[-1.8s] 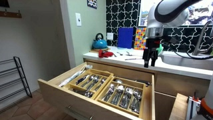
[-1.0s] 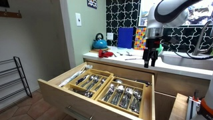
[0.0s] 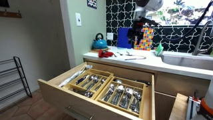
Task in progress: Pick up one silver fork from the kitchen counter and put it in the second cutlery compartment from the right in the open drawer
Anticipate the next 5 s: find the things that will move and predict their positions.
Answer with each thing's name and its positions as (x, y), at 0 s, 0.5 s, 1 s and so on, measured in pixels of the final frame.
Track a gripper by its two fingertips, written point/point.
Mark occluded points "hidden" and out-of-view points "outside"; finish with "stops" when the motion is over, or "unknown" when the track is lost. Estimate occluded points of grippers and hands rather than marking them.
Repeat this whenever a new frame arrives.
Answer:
gripper: (138, 45)/(130, 44) (130, 44)/(123, 46) (129, 44)/(122, 45) (129, 44)/(122, 45) (126, 44)/(119, 45) (124, 47)/(117, 48) (122, 51)/(115, 52) (121, 53)/(114, 54) (119, 54)/(113, 55) (117, 56)/(114, 56) (116, 55)/(116, 55)

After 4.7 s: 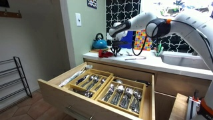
silver fork: (114, 54) (116, 51) (118, 47) (119, 45) (120, 49) (121, 53) (121, 58) (122, 62) (128, 73) (130, 79) (129, 85)
gripper: (116, 56)/(115, 56) (117, 53)/(117, 53) (122, 47)/(122, 47) (124, 45)/(124, 46) (127, 49)/(127, 49) (126, 51)/(126, 51) (125, 52)/(126, 52) (125, 60)/(126, 60) (129, 70)/(130, 70) (130, 76)/(131, 76) (129, 79)/(130, 79)

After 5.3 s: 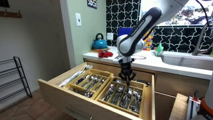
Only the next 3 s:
silver fork: (128, 90) (126, 95) (126, 96) stops
gripper: (128, 85)/(129, 85) (127, 90)/(128, 90) (126, 92)/(127, 92) (125, 92)/(128, 92) (121, 85)/(130, 84) (125, 71)/(136, 69) (131, 61)/(144, 62)

